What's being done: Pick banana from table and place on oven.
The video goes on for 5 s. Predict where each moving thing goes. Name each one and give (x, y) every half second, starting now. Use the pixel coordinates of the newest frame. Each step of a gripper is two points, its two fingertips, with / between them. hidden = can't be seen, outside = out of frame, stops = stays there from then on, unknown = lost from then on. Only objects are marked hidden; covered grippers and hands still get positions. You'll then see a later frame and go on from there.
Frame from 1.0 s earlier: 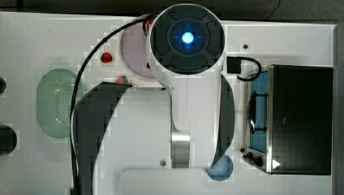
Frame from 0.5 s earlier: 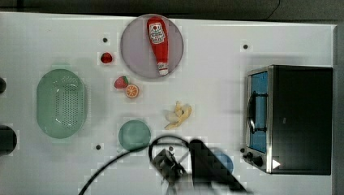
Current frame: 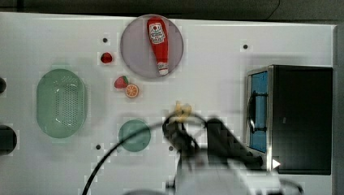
peeled toy banana: (179, 115) (179, 115) (179, 115) hidden hidden hidden hidden (232, 120) (267, 119) hidden hidden
gripper: (207, 164)/(181, 133) (193, 132)/(176, 112) (189, 119)/(174, 101) (186, 122)/(172, 107) (182, 121)/(176, 114) (186, 113)/(180, 106) (191, 107)/(183, 96) (227, 125)/(219, 113) (280, 134)/(273, 123) (313, 125)/(303, 115) (309, 122)/(294, 109)

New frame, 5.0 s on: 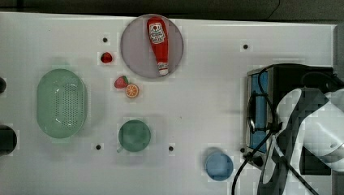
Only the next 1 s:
gripper: (311, 122)/(294, 108) (318, 127)/(294, 107) (331, 144)/(298, 121)

